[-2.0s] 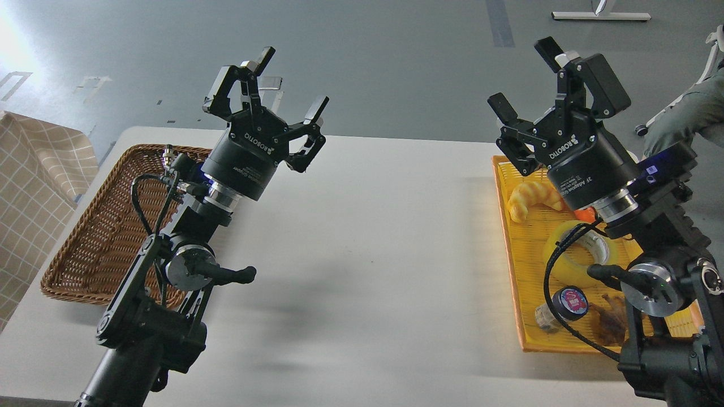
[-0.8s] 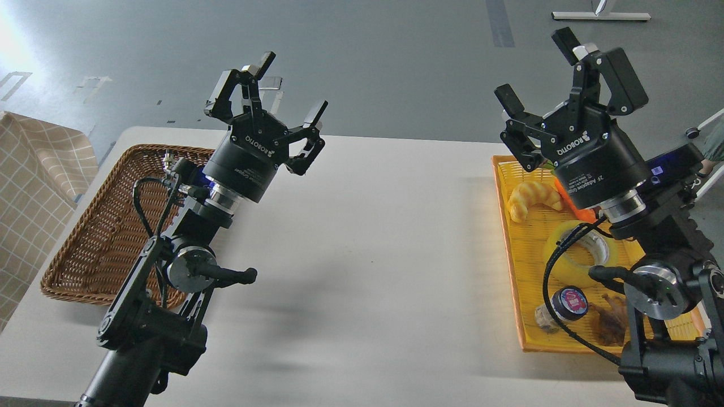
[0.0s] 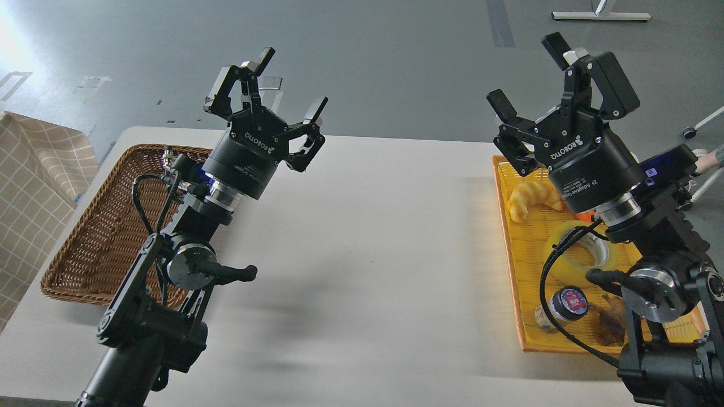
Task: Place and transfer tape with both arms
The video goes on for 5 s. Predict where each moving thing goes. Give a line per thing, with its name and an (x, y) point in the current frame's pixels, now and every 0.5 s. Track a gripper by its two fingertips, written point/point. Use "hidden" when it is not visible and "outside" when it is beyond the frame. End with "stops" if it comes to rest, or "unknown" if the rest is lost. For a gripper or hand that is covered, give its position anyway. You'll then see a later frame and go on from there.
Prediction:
robot's left gripper: (269, 51)/(319, 95) (269, 52)/(318, 96) (268, 56)/(317, 99) (266, 58)/(315, 101) (264, 65)/(311, 106) (263, 63)/(311, 104) (262, 63)/(310, 105) (261, 64)/(309, 105) (260, 68)/(308, 108) stops
robot's right gripper: (550, 36)/(495, 89) (541, 36)/(489, 90) (542, 35)/(491, 89) (592, 45)/(555, 97) (688, 53)/(651, 104) outside outside (648, 165)/(699, 173) (623, 203)/(671, 211) (605, 227)/(652, 234) (602, 237)/(646, 244)

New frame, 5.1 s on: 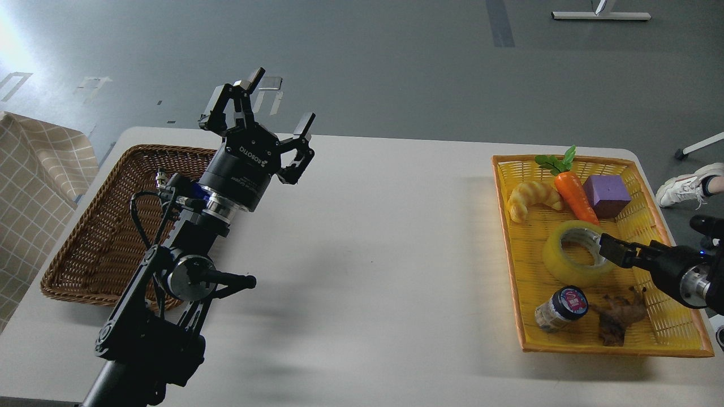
yellow tape roll: (579, 253) (579, 253) (579, 253) (579, 253) (578, 253) (577, 253) (572, 231) (524, 155) (411, 163) (369, 215) (369, 236)
robot's left gripper: (259, 71)/(306, 111) (258, 70)/(305, 110) (257, 71)/(305, 111) (257, 70)/(304, 110) (256, 70)/(303, 110) (254, 70)/(302, 109) (254, 72)/(302, 111) (255, 71)/(302, 111) (251, 77)/(298, 116) (250, 81)/(297, 119) (247, 82)/(295, 120)
robot's right gripper: (602, 238)/(645, 244) (589, 238)/(632, 243) (580, 244)/(619, 250) (578, 245)/(615, 250) (581, 246)/(607, 250) (587, 247)/(600, 249) (586, 230)/(589, 230) (563, 127)/(566, 127) (420, 151)/(423, 150) (380, 206)/(383, 205) (381, 225)/(385, 224)

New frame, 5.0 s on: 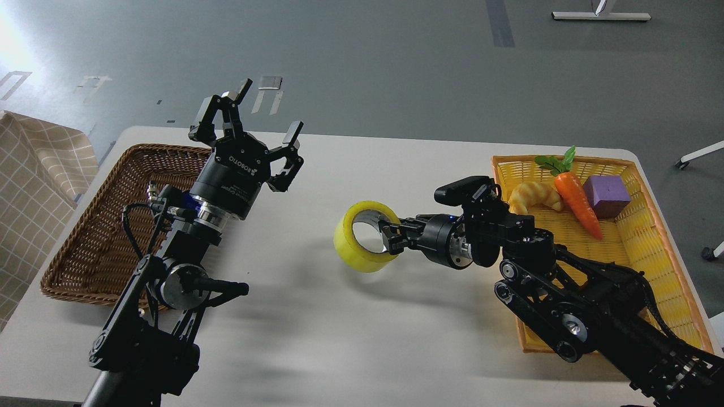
yellow tape roll: (369, 236) (371, 248) (374, 253) stops
robot's left gripper: (247, 82)/(294, 120) (239, 85)/(287, 122) (238, 86)/(287, 123) (231, 87)/(281, 122) (230, 87)/(280, 123) (229, 88)/(279, 124) (230, 83)/(279, 119) (248, 54)/(297, 95) (229, 7)/(287, 52) (233, 25)/(282, 68) (270, 23)/(313, 67)
robot's right gripper: (381, 225)/(385, 224) (384, 238)/(388, 237) (383, 243)/(390, 241) (375, 253)/(406, 245) (386, 196)/(423, 193) (397, 102)/(434, 112) outside/(501, 46) outside/(546, 29) outside/(523, 36) outside/(516, 27) outside/(505, 20)

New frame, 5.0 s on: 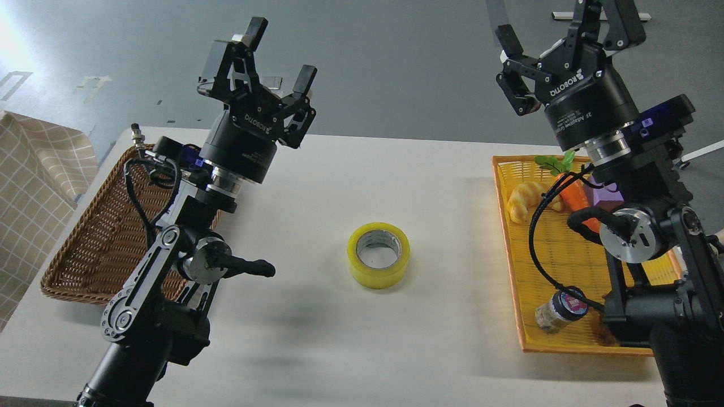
robot's left gripper: (256, 20)/(304, 63) (338, 53)/(335, 90) (366, 122)/(335, 134) (368, 181)/(329, 183) (378, 213)/(338, 206) (377, 229)/(337, 217) (384, 232)/(345, 219) (382, 241)/(345, 227) (381, 243)/(355, 234) (380, 244)/(365, 238) (370, 240)/(366, 239)
robot's right gripper: outside/(505, 23) outside/(495, 13) outside/(485, 28) outside/(487, 30) outside/(488, 33) outside/(490, 43) outside/(493, 54) (541, 4)/(495, 59) (541, 13)/(496, 66) (540, 23)/(496, 75) (540, 30)/(497, 81)

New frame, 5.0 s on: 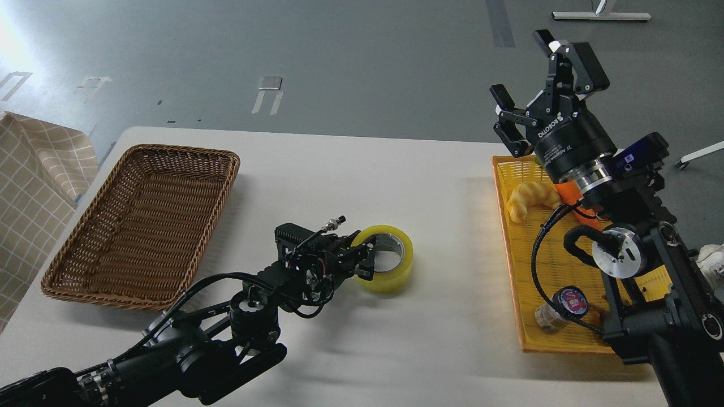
yellow tape roll: (381, 259) (389, 233) (366, 191) (278, 137) (190, 140) (142, 179) (143, 198) (141, 209) (145, 217) stops
robot's left gripper: (370, 240)/(366, 239) (377, 224)/(376, 223) (363, 171)/(362, 170) (261, 112)/(260, 112) (164, 116)/(163, 115) (119, 169)/(117, 169) (121, 181)/(118, 180) (121, 193)/(114, 192) (140, 199)/(112, 194) (163, 161)/(122, 158) (176, 74)/(165, 106)
robot's right gripper: (540, 31)/(497, 81) (538, 36)/(498, 86) (538, 36)/(498, 86) (538, 37)/(498, 87) (537, 40)/(498, 89) (531, 46)/(494, 95) (530, 51)/(493, 100) (530, 55)/(494, 103) (530, 60)/(494, 107) (529, 64)/(494, 111) (522, 63)/(487, 111)

